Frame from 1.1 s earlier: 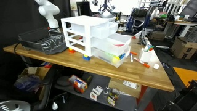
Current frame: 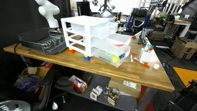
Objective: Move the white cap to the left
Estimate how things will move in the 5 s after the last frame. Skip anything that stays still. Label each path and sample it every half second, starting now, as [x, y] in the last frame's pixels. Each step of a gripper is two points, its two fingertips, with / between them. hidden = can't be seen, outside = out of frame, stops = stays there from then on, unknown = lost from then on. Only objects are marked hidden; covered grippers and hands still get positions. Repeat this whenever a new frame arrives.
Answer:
gripper: outside/[191, 38] [184, 45]/[176, 49] [183, 46]/[175, 50] [181, 50]/[173, 54] [175, 61]/[166, 64] [170, 66]/[161, 69] [165, 63]/[157, 67] [161, 64]/[156, 66] [160, 65]/[157, 66] [159, 64]/[156, 65] [153, 57]/[151, 59]

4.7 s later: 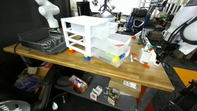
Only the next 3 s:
white cap: [157, 63] [151, 67] [145, 72] [141, 72] [140, 73] stops
gripper: [160, 61]/[157, 63] [150, 61]/[148, 63] [146, 69]/[145, 73] [143, 70]/[142, 73] [142, 72]/[140, 75] [144, 68]/[140, 75] [157, 67]/[150, 74]

